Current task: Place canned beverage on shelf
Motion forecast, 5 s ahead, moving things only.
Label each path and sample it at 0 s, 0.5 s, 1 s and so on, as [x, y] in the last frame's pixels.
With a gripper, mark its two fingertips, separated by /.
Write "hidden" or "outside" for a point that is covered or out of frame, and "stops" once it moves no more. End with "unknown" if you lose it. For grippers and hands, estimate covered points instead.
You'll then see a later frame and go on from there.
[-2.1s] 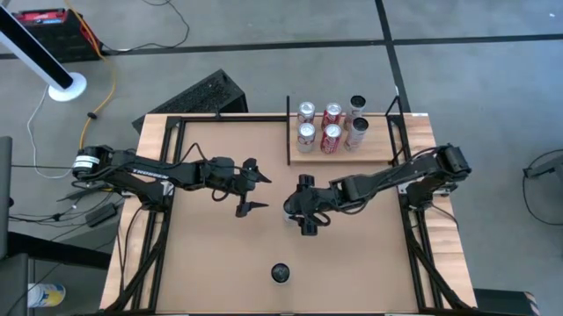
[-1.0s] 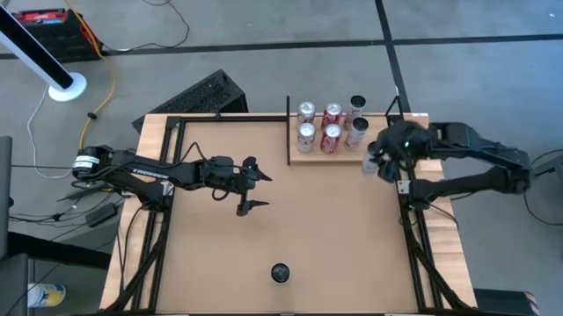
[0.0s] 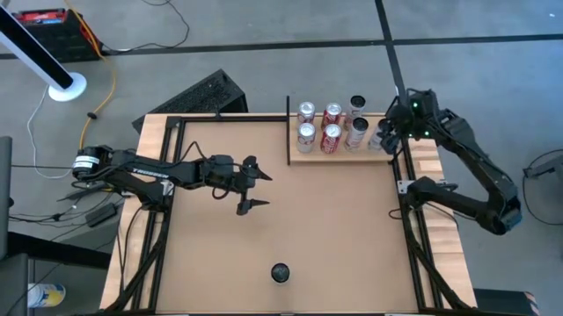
robot's right gripper: [377, 133]/[386, 122] [374, 138]/[384, 128] [375, 141]/[387, 129] [373, 137]/[388, 123] [376, 130]/[391, 116] [369, 155]/[376, 148] [381, 150]/[382, 150] [384, 144]/[384, 144] [386, 139]/[386, 139] [389, 133]/[389, 133] [387, 130]/[387, 129]

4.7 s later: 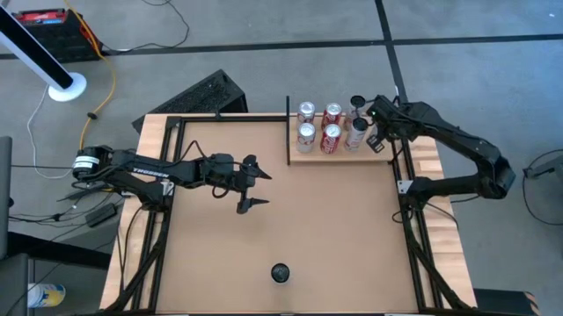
silver can with black top: [379, 131] [377, 126] [377, 123] [377, 121] [377, 115] [377, 112] stops
robot's left gripper: [272, 179]/[270, 201] [272, 180]/[269, 201] [271, 178]/[269, 199] [271, 177]/[269, 199] [271, 175]/[270, 196] [271, 175]/[270, 196] [271, 175]/[270, 197] [272, 184]/[268, 205] [270, 195]/[265, 216] [270, 202]/[263, 224] [270, 202]/[263, 224]
robot's right gripper: [388, 130]/[389, 130] [383, 129]/[383, 129] [386, 124]/[386, 124] [384, 125]/[385, 125] [382, 119]/[382, 119] [380, 115]/[381, 115] [381, 113]/[381, 113] [367, 128]/[367, 128] [316, 200]/[316, 199] [296, 272]/[295, 270] [268, 282]/[263, 272]

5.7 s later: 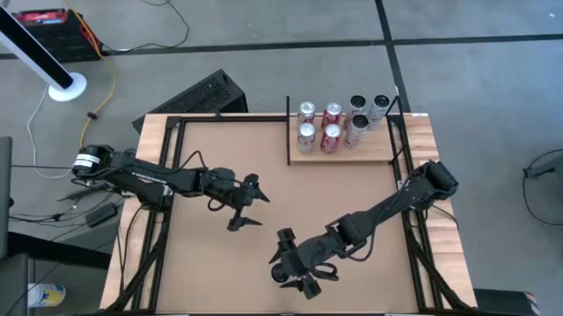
silver can with black top: [281, 273] [281, 273] [281, 273] [280, 272] [304, 245] [345, 201] [377, 164] [378, 154] [379, 145] [379, 137] [379, 137]
robot's right gripper: [280, 288]/[271, 264] [280, 287]/[271, 263] [282, 284]/[274, 261] [281, 284]/[273, 262] [288, 273]/[283, 254] [341, 201]/[348, 183] [375, 158]/[387, 147] [378, 138]/[391, 128] [377, 133]/[390, 125] stops

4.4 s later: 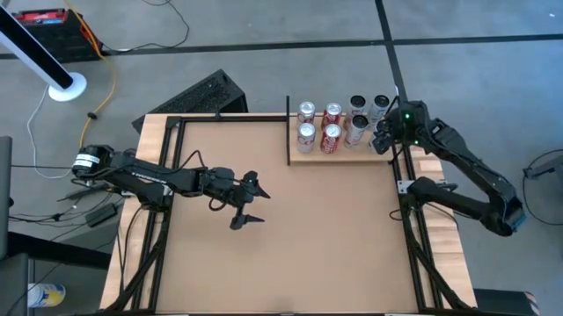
robot's left gripper: [271, 199]/[265, 220] [271, 199]/[265, 220] [271, 199]/[265, 220] [271, 199]/[265, 221] [271, 194]/[266, 216] [257, 170]/[256, 195] [242, 163]/[243, 184] [231, 169]/[231, 170] [223, 174]/[223, 174] [218, 175]/[218, 175] [222, 179]/[222, 179]
robot's right gripper: [375, 132]/[387, 123] [374, 132]/[386, 123] [372, 132]/[387, 122] [373, 124]/[388, 113] [358, 132]/[365, 117] [342, 197]/[341, 186] [334, 180]/[334, 179] [334, 170]/[334, 170] [336, 173]/[336, 173] [347, 171]/[347, 171] [348, 178]/[348, 178]

